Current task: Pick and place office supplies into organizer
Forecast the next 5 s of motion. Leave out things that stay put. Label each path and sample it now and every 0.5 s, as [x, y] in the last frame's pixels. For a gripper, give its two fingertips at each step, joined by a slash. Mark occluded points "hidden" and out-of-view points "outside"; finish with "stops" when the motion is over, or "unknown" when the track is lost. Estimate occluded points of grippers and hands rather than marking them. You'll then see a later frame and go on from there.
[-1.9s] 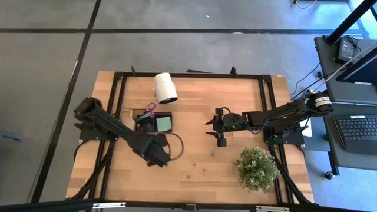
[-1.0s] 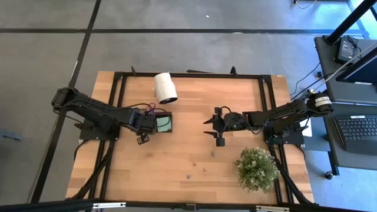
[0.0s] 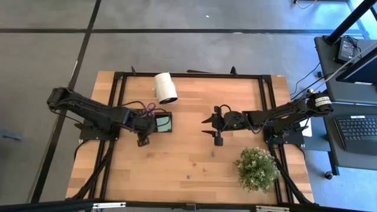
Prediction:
small blue binder clip: [213, 154] [213, 154] hidden hidden hidden hidden hidden hidden hidden [168, 144] [154, 143]
robot's left gripper: [146, 128]/[147, 132] [158, 132]/[159, 136] [160, 130]/[160, 134] [160, 130]/[161, 134] [161, 130]/[161, 134] [161, 130]/[161, 134] [161, 130]/[161, 134] [161, 130]/[161, 134] [160, 131]/[161, 135] [155, 133]/[155, 137] [152, 129]/[152, 133]
robot's right gripper: [201, 131]/[201, 123] [204, 143]/[202, 134] [213, 157]/[208, 150] [216, 160]/[210, 155] [215, 159]/[209, 154] [215, 158]/[209, 154] [215, 158]/[212, 156] [207, 157]/[205, 154] [193, 153]/[192, 151] [170, 145]/[169, 143] [152, 145]/[151, 143]

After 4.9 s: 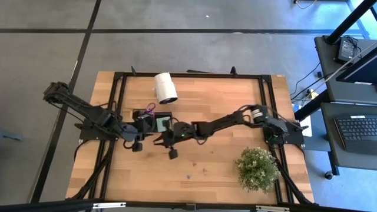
robot's left gripper: [153, 131]/[153, 134] [152, 130]/[152, 134] [152, 130]/[152, 134] [152, 130]/[152, 134] [151, 134]/[151, 138] [151, 136]/[151, 139] [151, 137]/[151, 142] [153, 140]/[152, 146] [151, 142]/[152, 149] stops
robot's right gripper: [154, 144]/[154, 142] [150, 148]/[150, 146] [152, 147]/[151, 145] [152, 149]/[151, 143] [172, 147]/[171, 141] [191, 140]/[191, 134] [193, 135]/[194, 129] [203, 129]/[204, 123] [206, 124]/[207, 118] stops

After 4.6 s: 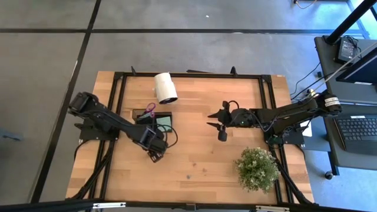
robot's left gripper: [150, 145]/[154, 150] [150, 145]/[153, 150] [151, 145]/[154, 150] [150, 146]/[154, 151] [150, 146]/[152, 149] [151, 146]/[152, 148] [144, 139]/[145, 141] [144, 127]/[145, 129] [142, 124]/[144, 126] [142, 124]/[144, 126] [148, 127]/[149, 129]

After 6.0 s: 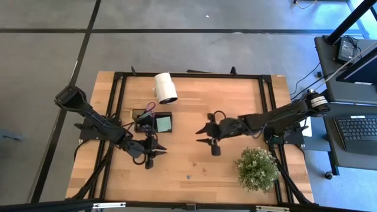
robot's right gripper: [196, 141]/[196, 135] [200, 159]/[200, 153] [205, 175]/[204, 168] [204, 178]/[204, 172] [203, 176]/[203, 169] [203, 175]/[203, 169] [203, 174]/[203, 168] [203, 173]/[204, 167] [204, 172]/[205, 169] [202, 170]/[202, 168] [173, 165]/[173, 162]

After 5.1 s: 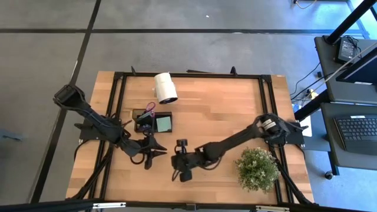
robot's right gripper: [172, 162]/[172, 160] [167, 155]/[167, 153] [168, 155]/[168, 153] [168, 156]/[168, 152] [187, 150]/[186, 145] [204, 135]/[205, 130] [210, 124]/[211, 120] [210, 122]/[212, 118] [215, 116]/[217, 112] [216, 119]/[217, 115] [216, 120]/[217, 116]

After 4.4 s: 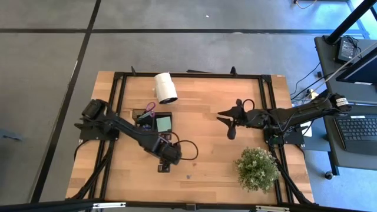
robot's left gripper: [170, 152]/[169, 158] [170, 151]/[170, 156] [169, 151]/[169, 157] [168, 151]/[168, 156] [168, 150]/[168, 154] [167, 151]/[167, 154] [152, 139]/[152, 141] [141, 127]/[142, 129] [140, 125]/[141, 127] [140, 123]/[141, 127] [148, 129]/[149, 134]

